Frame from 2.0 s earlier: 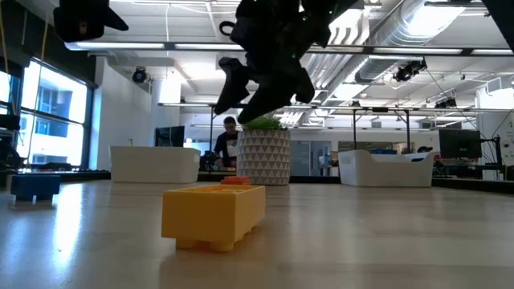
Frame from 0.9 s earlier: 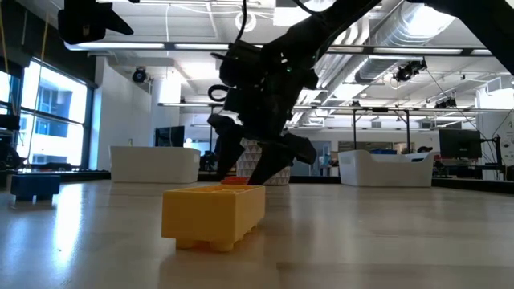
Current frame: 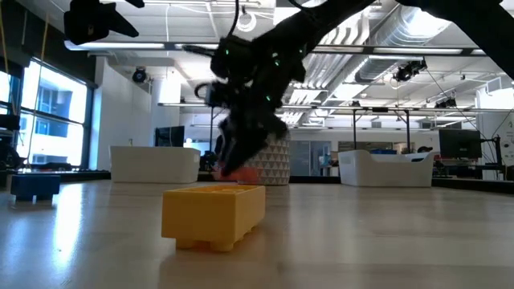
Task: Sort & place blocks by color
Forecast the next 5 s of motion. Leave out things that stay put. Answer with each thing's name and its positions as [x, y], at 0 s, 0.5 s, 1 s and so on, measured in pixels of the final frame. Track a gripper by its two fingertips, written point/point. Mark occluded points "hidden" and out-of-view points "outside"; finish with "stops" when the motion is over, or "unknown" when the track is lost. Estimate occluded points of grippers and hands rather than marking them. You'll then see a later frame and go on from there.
red toy block: [236, 174] [214, 93] [213, 27] [212, 2] hidden hidden [213, 1] [212, 0] hidden [202, 5] [110, 17]
robot's left gripper: [138, 34]/[142, 8] [139, 34]/[142, 9] [153, 46]/[159, 25] [191, 19]/outside outside outside [204, 10]/outside outside outside [205, 7]/outside [117, 31]/[112, 15]
robot's right gripper: [226, 175]/[222, 173] [202, 88]/[203, 92] [204, 10]/[206, 19] outside outside outside outside outside outside outside outside

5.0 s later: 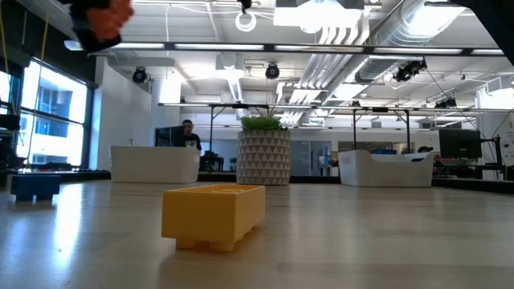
blue toy block: [35, 187] [35, 187] [35, 187] [35, 187] [35, 187] [35, 187] [35, 187] [35, 187] [40, 184] [60, 170] [98, 143]
robot's left gripper: [117, 31]/[112, 15] outside outside outside [65, 91]/[60, 68] [56, 130]/[76, 120] [45, 156]/[65, 154] [40, 162]/[59, 161] [28, 178]/[45, 181] [29, 194]/[35, 198] [98, 156]/[102, 153]
robot's right gripper: outside outside outside outside/[208, 5] outside/[209, 7] outside/[212, 11] outside/[215, 15] stops

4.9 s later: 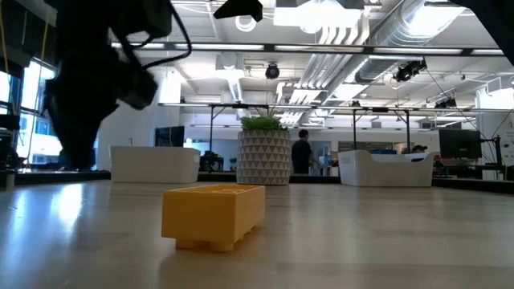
blue toy block: [77, 159] [154, 88] [186, 34] [193, 3] hidden hidden hidden hidden hidden hidden [264, 55]
robot's left gripper: [75, 170]/[78, 169] [168, 91]/[173, 81] [195, 43]/[197, 30] [199, 2]/outside outside outside outside outside outside [207, 12]/outside [208, 18]/outside
robot's right gripper: outside/[215, 15] outside/[215, 13] outside/[208, 4] outside outside outside outside outside outside [215, 20]/[220, 22] [258, 56]/[263, 55]

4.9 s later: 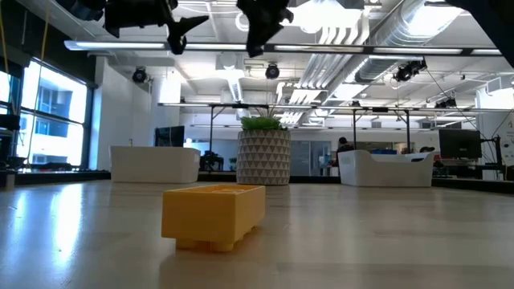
blue toy block: [255, 50] [302, 78] [346, 112] hidden hidden hidden hidden hidden hidden hidden hidden
robot's left gripper: [208, 17]/outside [209, 29]/[207, 10] [208, 44]/[207, 27] [208, 44]/[207, 28] [200, 66]/[205, 54] [193, 71]/[198, 61] [190, 73]/[196, 63] [190, 73]/[195, 64] [190, 73]/[195, 64] [190, 74]/[195, 64] [187, 79]/[192, 70]
robot's right gripper: [248, 49]/[254, 49] [305, 77]/[310, 74] [343, 118]/[347, 113] [375, 139]/[382, 134] [371, 146]/[382, 142] [360, 134]/[373, 134] [363, 102]/[376, 104] [416, 107]/[435, 111] [485, 113]/[506, 118] outside outside

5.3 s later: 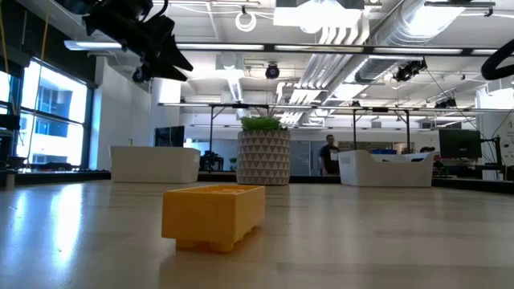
small yellow-orange toy block: hidden hidden hidden hidden [424, 135] [292, 83] [262, 41] [250, 25] [238, 15] [229, 16] [220, 21]
robot's left gripper: [187, 79]/[192, 70] [190, 77]/[195, 68] [190, 77]/[195, 67] [190, 77]/[195, 67] [191, 76]/[195, 65] [194, 74]/[198, 63] [200, 66]/[204, 53] [215, 35]/[215, 20] [223, 23]/[221, 22] [225, 16]/[222, 15] [225, 21]/[223, 21]
robot's right gripper: outside outside outside outside [416, 136]/[421, 145] [271, 76]/[276, 88] [257, 34]/[258, 46] outside/[247, 8] outside/[233, 12] [225, 16]/[226, 29] [216, 11]/[216, 24]

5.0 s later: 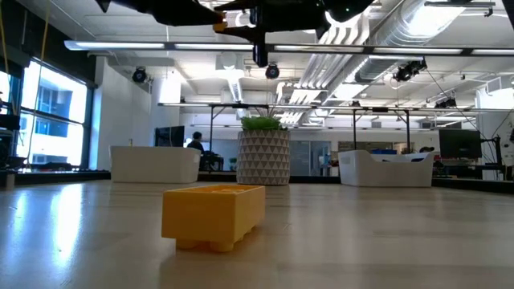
small yellow-orange toy block: [220, 21] [220, 21] [200, 58] [181, 96] [171, 120] hidden hidden hidden hidden hidden hidden
robot's left gripper: [225, 21]/[223, 21] [224, 21]/[223, 22] [213, 50]/[212, 52] [180, 92]/[181, 94] [171, 129]/[173, 132] [163, 130]/[169, 135] [170, 112]/[180, 107] [151, 69]/[162, 51] [137, 52]/[150, 30] [135, 57]/[149, 35] [136, 59]/[150, 38]
robot's right gripper: [216, 11]/[216, 24] [215, 10]/[216, 25] [216, 27]/[221, 49] [217, 33]/[223, 56] [212, 29]/[219, 53] [211, 24]/[216, 49] [221, 22]/[219, 47] outside/[212, 1] [267, 52]/[213, 49] [281, 167]/[217, 150] [272, 213]/[206, 190]

